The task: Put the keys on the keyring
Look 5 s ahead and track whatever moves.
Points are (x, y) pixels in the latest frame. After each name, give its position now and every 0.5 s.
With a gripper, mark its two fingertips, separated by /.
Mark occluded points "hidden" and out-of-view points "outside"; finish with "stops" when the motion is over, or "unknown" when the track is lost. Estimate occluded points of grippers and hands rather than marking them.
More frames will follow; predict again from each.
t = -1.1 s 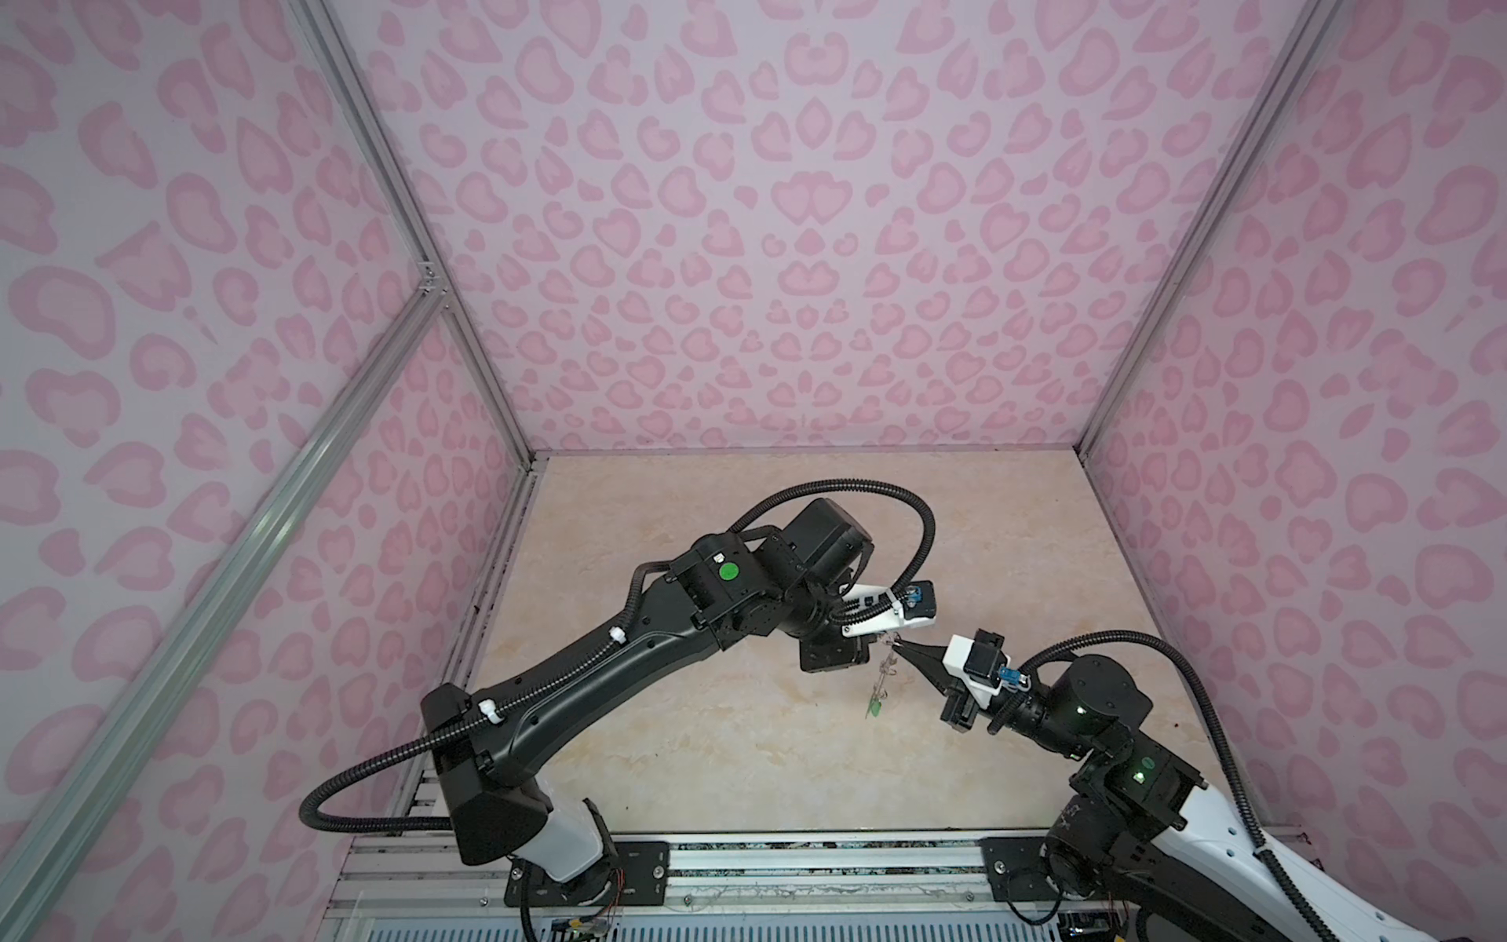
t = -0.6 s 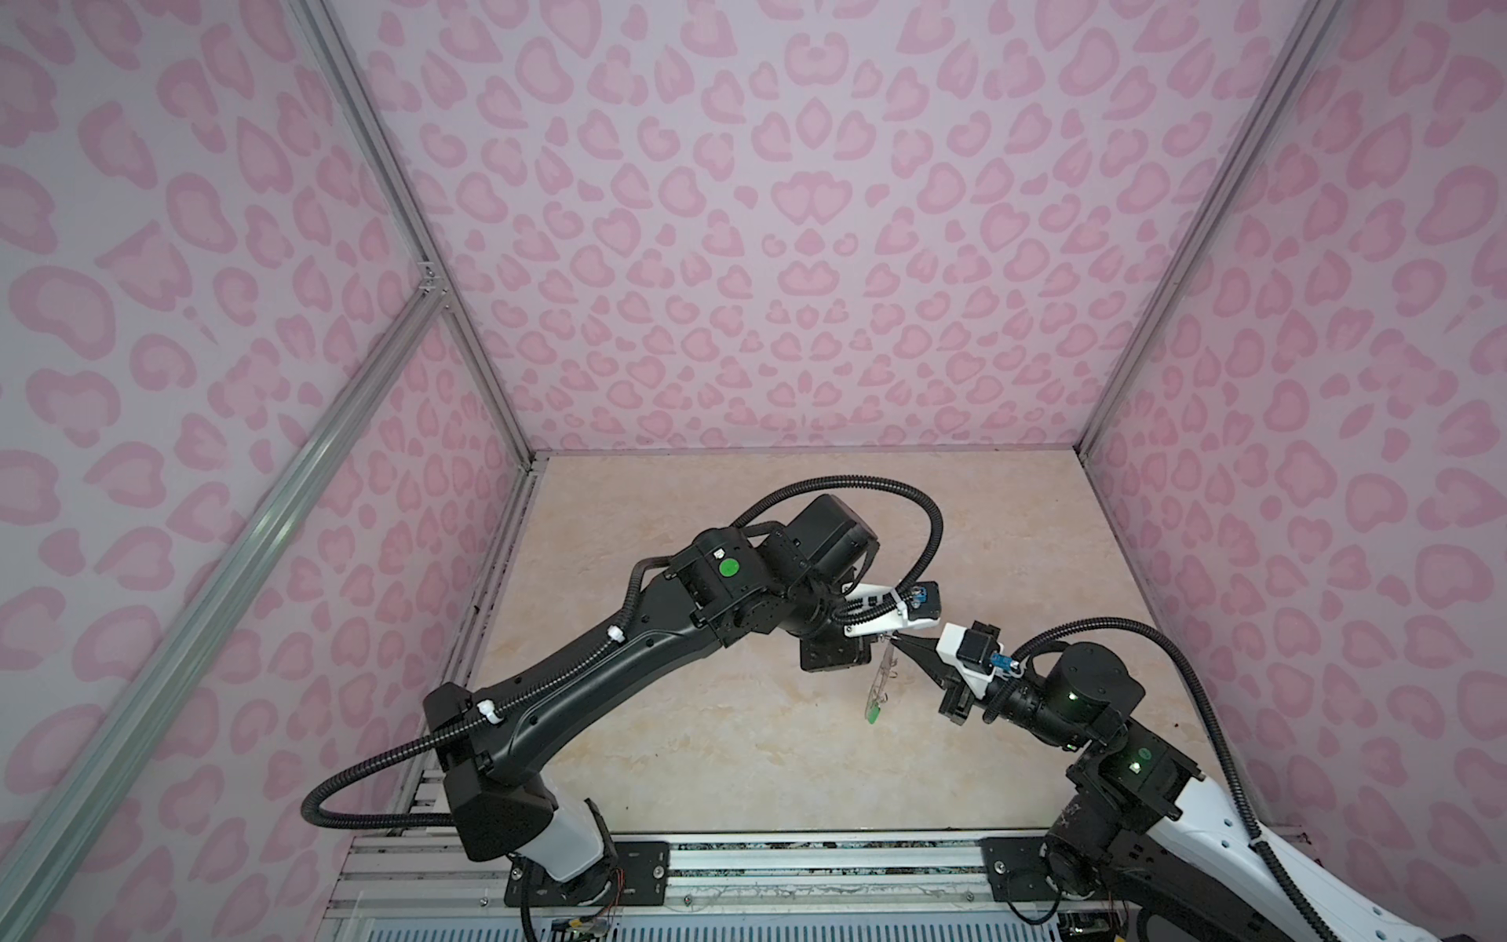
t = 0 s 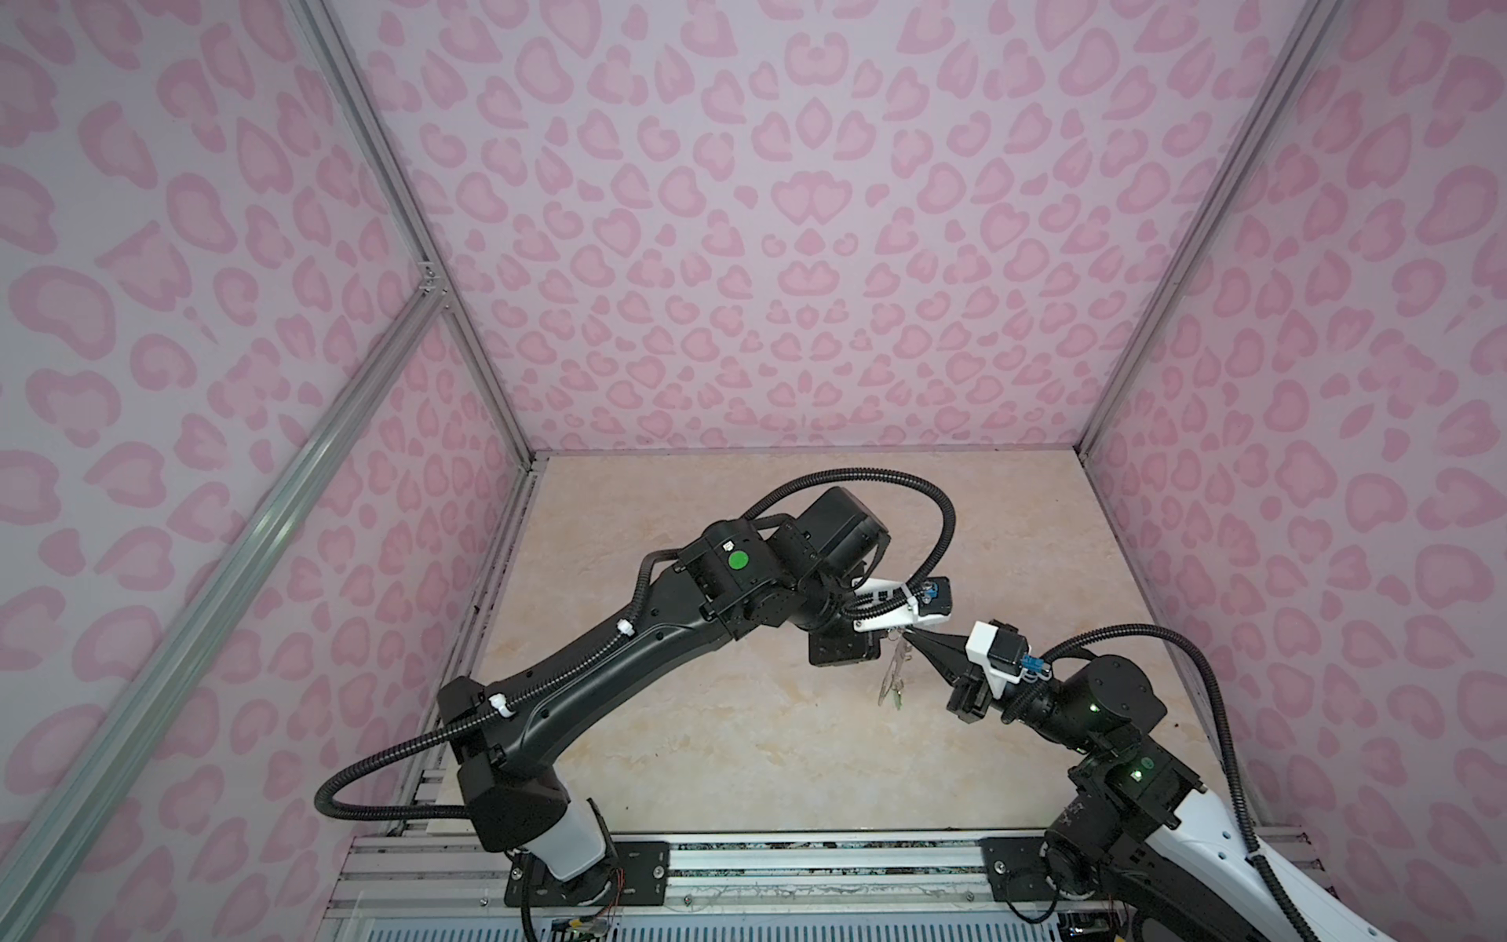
metal keyring plate: (892, 659) (881, 657) (869, 652) (881, 642) (867, 653) (839, 666) (813, 663) (783, 640) (772, 635) stops
key with green tag: (897, 692) (876, 681) (859, 687) (905, 677) (918, 691) (897, 704) (878, 696) (831, 675) (819, 669) stops
robot's left gripper: (882, 632)/(882, 635) (887, 630)/(887, 632) (874, 614)/(875, 616) (899, 592)/(900, 594) (814, 639)/(815, 641) (772, 665)/(772, 667) (743, 655)/(756, 684) (717, 624)/(749, 668) (705, 634)/(735, 676) stops
robot's right gripper: (905, 630)/(905, 630) (897, 634)/(897, 633) (907, 635)/(926, 607) (965, 611)/(997, 593) (964, 626)/(996, 611) (956, 641)/(987, 625) (953, 641)/(986, 625) (949, 624)/(992, 606) (925, 627)/(951, 609) (827, 641)/(834, 627) (788, 637)/(792, 628)

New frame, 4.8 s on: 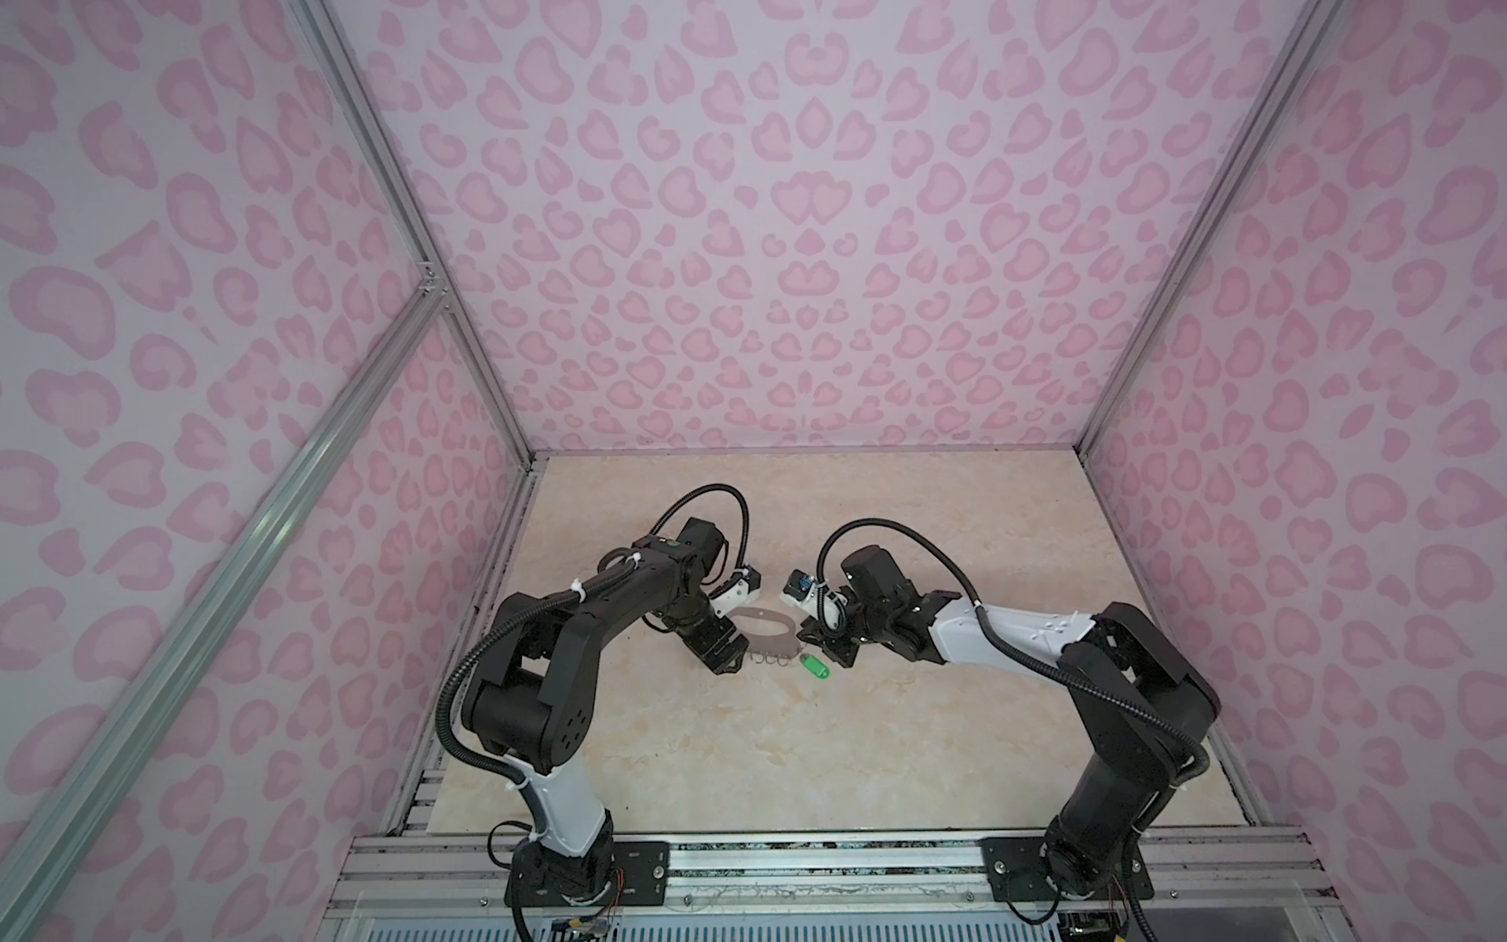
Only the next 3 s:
robot's left gripper: (702, 635)/(736, 669) (701, 636)/(736, 669) (687, 631)/(723, 667) (645, 603)/(691, 632) (595, 601)/(653, 608) (597, 590)/(652, 593) (586, 570)/(642, 569)
robot's right gripper: (800, 637)/(803, 628) (775, 643)/(778, 634) (769, 645)/(769, 644) (775, 647)/(777, 631) (862, 608)/(905, 565) (997, 615)/(1057, 613) (978, 583)/(1032, 578)

